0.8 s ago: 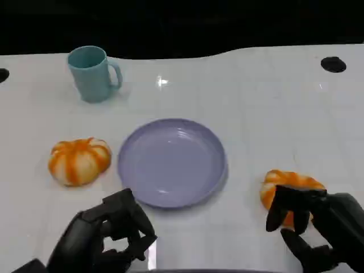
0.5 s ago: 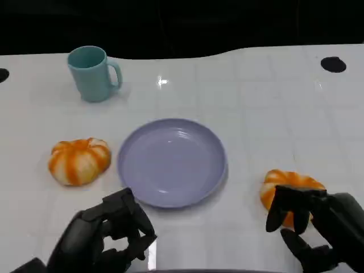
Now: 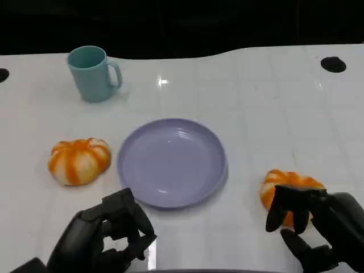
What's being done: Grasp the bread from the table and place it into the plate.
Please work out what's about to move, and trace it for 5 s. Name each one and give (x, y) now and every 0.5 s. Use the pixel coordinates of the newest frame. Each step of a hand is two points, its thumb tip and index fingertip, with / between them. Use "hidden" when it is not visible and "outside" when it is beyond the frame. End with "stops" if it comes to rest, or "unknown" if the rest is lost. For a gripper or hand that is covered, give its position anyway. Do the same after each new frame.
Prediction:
orange striped bread bun: (292, 197) (292, 197) (292, 197) (292, 197) (292, 197) (288, 191) (284, 181) (270, 169) (232, 153) (194, 146) (174, 151)
left black robot hand: (156, 237)/(153, 234) (154, 237)/(151, 235) (153, 237)/(150, 235) (153, 235)/(150, 233) (153, 236)/(150, 234) (154, 237)/(152, 235) (156, 235)/(153, 233) (159, 234)/(155, 232) (162, 236)/(159, 234) (164, 240)/(161, 238) (165, 240)/(162, 238)
right black robot hand: (282, 230)/(268, 231) (290, 230)/(269, 199) (297, 230)/(271, 167) (297, 233)/(267, 164) (293, 230)/(265, 173) (283, 217)/(261, 172) (278, 207)/(259, 169) (264, 193)/(245, 161) (227, 178)/(208, 146) (189, 170)/(169, 140) (182, 172)/(157, 129)

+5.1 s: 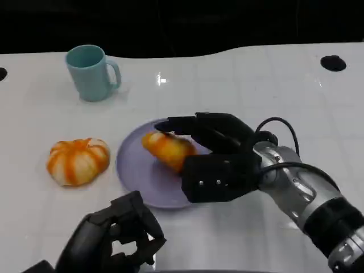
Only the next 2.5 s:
orange striped bread bun: (170, 152) (159, 180) stops
left black robot hand: (166, 240)/(162, 238) (166, 239)/(163, 237) (166, 238)/(163, 236) (166, 237)/(163, 235) (165, 237)/(162, 235) (156, 237)/(153, 235)
right black robot hand: (182, 173)/(155, 126) (182, 181)/(159, 127) (207, 187)/(187, 147) (243, 195)/(227, 184) (280, 222)/(263, 229) (283, 230)/(266, 237)

